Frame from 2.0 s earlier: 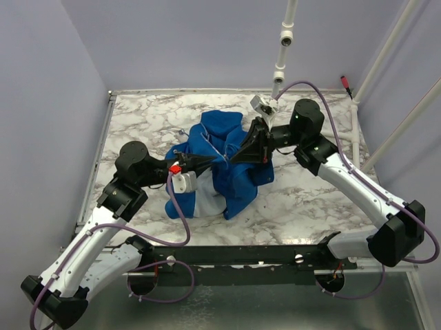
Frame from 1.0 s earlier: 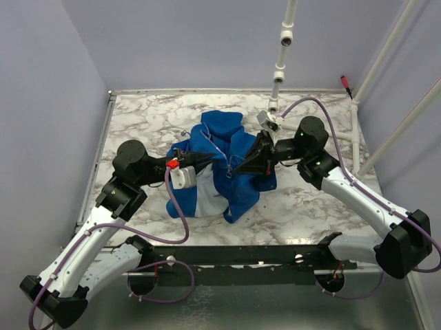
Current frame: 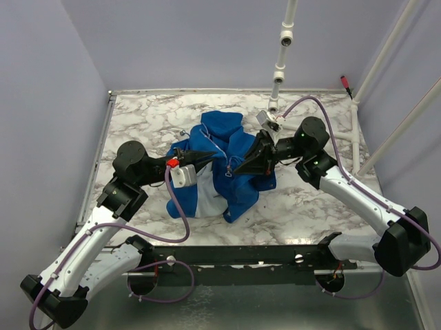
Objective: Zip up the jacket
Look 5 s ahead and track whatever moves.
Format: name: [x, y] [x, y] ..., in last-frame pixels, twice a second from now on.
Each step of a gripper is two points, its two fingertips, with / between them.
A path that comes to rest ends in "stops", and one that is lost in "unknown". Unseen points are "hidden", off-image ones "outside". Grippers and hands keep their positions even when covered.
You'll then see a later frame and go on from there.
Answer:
robot's left gripper: [218, 154]/[218, 155] [217, 154]/[218, 156] [217, 155]/[217, 156] [217, 155]/[217, 156] [217, 149]/[217, 150] [217, 146]/[217, 148] [215, 142]/[215, 143] [216, 146]/[216, 148] stops
robot's right gripper: [232, 170]/[232, 170] [232, 169]/[231, 169] [231, 168]/[231, 168] [231, 165]/[230, 165] [233, 169]/[232, 168] [231, 162]/[230, 162] stops

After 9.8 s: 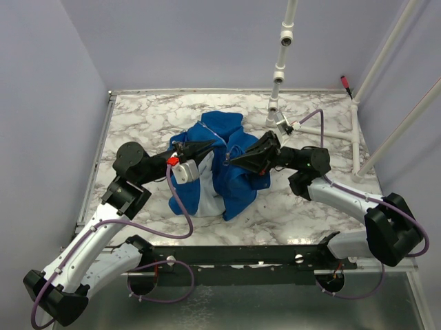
blue jacket: [218, 165] [218, 165] [218, 165] [218, 166] [218, 166] [219, 167] [219, 167] [220, 169] [219, 171] [215, 177] [213, 181]
robot's left gripper: [217, 142]/[218, 143] [217, 142]/[218, 143] [218, 143]/[218, 144] [219, 148]/[219, 149] [219, 152]/[220, 154] [218, 154]/[218, 156] [222, 165]/[222, 166] [226, 173]/[226, 175] [230, 183]/[230, 184] [221, 179]/[220, 190] [228, 158]/[231, 177]
robot's right gripper: [229, 159]/[229, 158] [229, 157]/[229, 156] [231, 156]/[231, 156] [231, 160]/[231, 159] [232, 159]/[232, 159] [229, 158]/[229, 157] [231, 164]/[231, 164] [235, 168]/[234, 168] [237, 171]/[237, 171] [244, 179]/[244, 178] [240, 174]/[240, 174]

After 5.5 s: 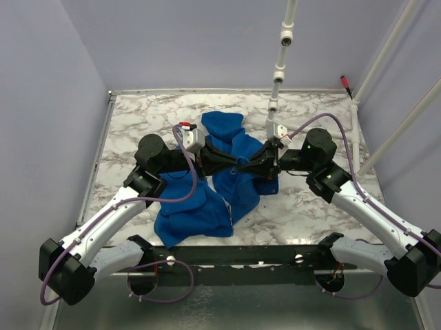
robot's left gripper: [237, 160]/[237, 162] [237, 155]/[237, 156] [233, 153]/[233, 153] [230, 153]/[230, 153] [229, 152]/[229, 152] [228, 151]/[228, 151] [227, 149]/[227, 149] [225, 147]/[225, 148] [220, 144]/[226, 166] [236, 201]/[230, 220] [231, 219]/[222, 233]
robot's right gripper: [237, 166]/[237, 166] [237, 165]/[237, 165] [240, 166]/[240, 162] [232, 169]/[235, 142] [230, 174]/[228, 153] [230, 167]/[229, 159] [227, 162]/[227, 156] [225, 156]/[225, 155] [235, 156]/[235, 156] [248, 156]/[248, 155] [253, 154]/[253, 154]

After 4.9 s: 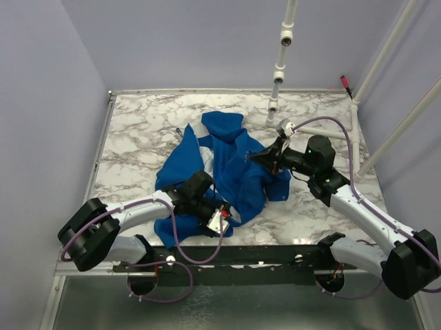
blue jacket: [218, 178] [219, 178] [220, 177] [219, 169] [218, 159] [216, 162] stops
robot's left gripper: [232, 217]/[223, 233] [234, 220]/[226, 232] [235, 222]/[231, 228] [221, 196]/[221, 196] [185, 127]/[185, 128] [232, 196]/[226, 213] [236, 184]/[239, 201] [229, 184]/[234, 194] [226, 185]/[236, 199] [228, 188]/[232, 193] [227, 189]/[234, 199]
robot's right gripper: [251, 155]/[251, 155] [254, 153]/[254, 153] [255, 154]/[255, 154] [253, 152]/[254, 152] [249, 121]/[249, 121] [248, 119]/[248, 119] [250, 125]/[250, 125] stops

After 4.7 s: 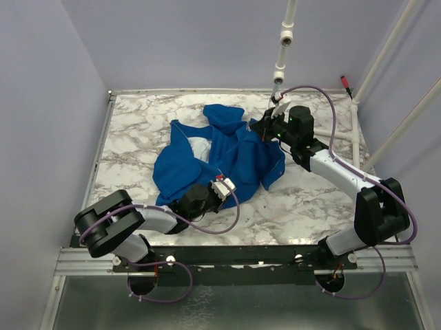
robot's left gripper: [228, 190]/[231, 194] [222, 185]/[229, 193] [228, 190]/[233, 197] [229, 190]/[234, 196] [225, 186]/[231, 192] [224, 185]/[236, 198] [223, 186]/[233, 196] [222, 185]/[234, 198] [223, 181]/[232, 192] [219, 185]/[230, 198] [222, 189]/[233, 202]

